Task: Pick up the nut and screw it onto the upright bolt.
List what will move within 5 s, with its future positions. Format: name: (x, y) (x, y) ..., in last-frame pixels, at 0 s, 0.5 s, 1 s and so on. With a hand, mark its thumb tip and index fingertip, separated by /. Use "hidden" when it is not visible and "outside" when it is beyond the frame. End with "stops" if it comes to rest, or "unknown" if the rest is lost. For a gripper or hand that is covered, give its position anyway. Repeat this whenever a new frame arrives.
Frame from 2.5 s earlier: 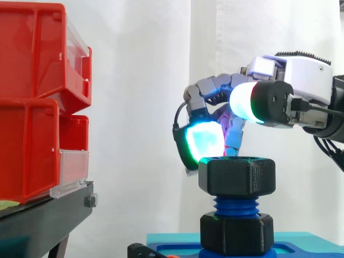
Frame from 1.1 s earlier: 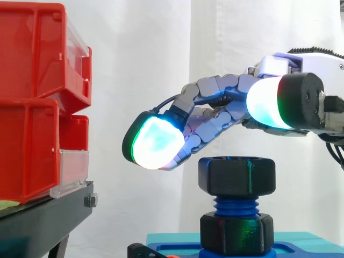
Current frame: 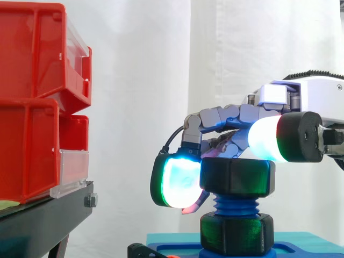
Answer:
robot hand with glowing fingertips: (249, 138)/(182, 207) (245, 137)/(183, 203) (241, 137)/(184, 199) (246, 123)/(161, 187) (261, 108)/(155, 185) (260, 123)/(168, 191) (259, 139)/(181, 196) (257, 139)/(182, 190) (252, 117)/(164, 167) (267, 82)/(151, 155) (277, 105)/(173, 187)

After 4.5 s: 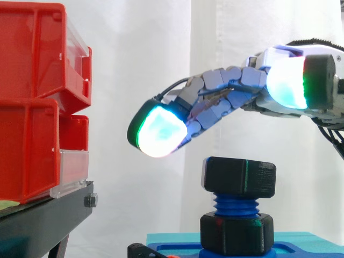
robot hand with glowing fingertips: (267, 82)/(151, 155) (277, 105)/(173, 187) (273, 115)/(191, 192) (262, 118)/(208, 187) (255, 84)/(182, 155) (264, 61)/(163, 135) (271, 66)/(159, 144) (274, 76)/(167, 156) (278, 87)/(174, 168) (280, 97)/(182, 177) (276, 104)/(197, 181)

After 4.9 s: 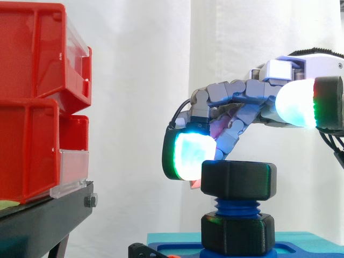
robot hand with glowing fingertips: (276, 103)/(191, 180) (275, 109)/(220, 184) (273, 113)/(235, 178) (275, 91)/(184, 150) (276, 78)/(166, 140) (267, 112)/(154, 171) (269, 124)/(167, 190) (268, 136)/(187, 200) (265, 129)/(196, 187) (267, 113)/(174, 168) (271, 103)/(157, 166)

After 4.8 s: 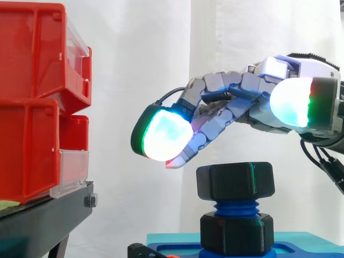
robot hand with glowing fingertips: (270, 101)/(157, 160) (272, 107)/(157, 174) (271, 116)/(162, 187) (268, 126)/(176, 193) (267, 130)/(195, 196) (264, 111)/(187, 170) (262, 77)/(157, 128) (271, 82)/(146, 131) (278, 115)/(155, 168) (276, 135)/(170, 191) (271, 139)/(184, 195)

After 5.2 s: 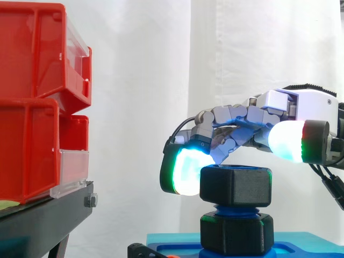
robot hand with glowing fingertips: (269, 139)/(189, 195) (266, 139)/(186, 192) (269, 112)/(167, 163) (269, 108)/(156, 167) (273, 117)/(175, 184) (267, 134)/(188, 197) (265, 131)/(201, 193) (265, 109)/(171, 166) (264, 105)/(152, 165) (263, 126)/(161, 191) (266, 144)/(177, 205)

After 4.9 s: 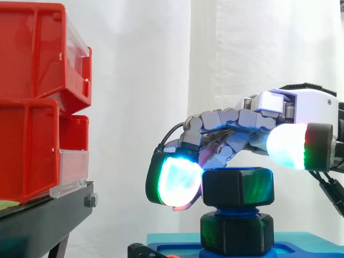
robot hand with glowing fingertips: (267, 145)/(174, 205) (261, 144)/(189, 203) (259, 122)/(166, 174) (262, 111)/(153, 162) (268, 120)/(164, 178) (270, 132)/(180, 192) (265, 137)/(200, 200) (262, 135)/(217, 197) (265, 135)/(210, 196) (270, 135)/(197, 197) (274, 137)/(189, 198)

